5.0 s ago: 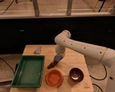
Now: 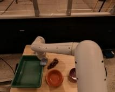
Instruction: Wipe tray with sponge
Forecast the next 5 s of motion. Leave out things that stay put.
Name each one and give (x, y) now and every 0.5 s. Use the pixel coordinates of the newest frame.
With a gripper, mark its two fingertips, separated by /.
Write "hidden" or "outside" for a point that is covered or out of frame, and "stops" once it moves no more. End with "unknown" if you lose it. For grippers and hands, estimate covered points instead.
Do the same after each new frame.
blue sponge: (44, 62) (43, 63) (43, 63) (43, 63) (41, 63) (39, 63) (38, 65) (38, 67) (38, 67) (36, 65) (32, 68)
robot's right gripper: (43, 61)/(41, 61) (43, 62)/(42, 62) (43, 62)/(42, 62) (42, 62)/(42, 62) (40, 61)/(39, 61) (38, 62)/(37, 62) (36, 65)/(35, 65) (37, 66)/(36, 67) (38, 65)/(37, 66) (36, 63)/(35, 64) (30, 68)/(29, 69)

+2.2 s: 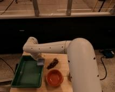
blue sponge: (41, 62) (38, 64) (38, 66) (38, 67) (37, 66) (35, 65) (33, 69) (35, 73) (36, 67) (33, 67) (32, 71)
robot's right gripper: (39, 61)/(39, 61) (36, 63)/(35, 63) (36, 66)/(35, 66) (37, 67)/(36, 67) (38, 64)/(37, 64) (33, 65)/(32, 65) (30, 71)/(29, 72) (33, 72)/(32, 72) (35, 65)/(35, 66) (30, 67)/(29, 67) (29, 73)/(28, 73)

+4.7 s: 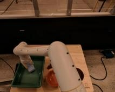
blue sponge: (31, 68) (33, 72) (35, 68) (35, 66) (33, 68) (35, 68) (37, 64) stops
robot's right gripper: (28, 70)/(27, 70) (32, 72)/(31, 73) (35, 66)/(34, 66) (30, 67)/(30, 67) (28, 73)/(27, 74) (33, 70)/(33, 70) (35, 64)/(34, 65) stops

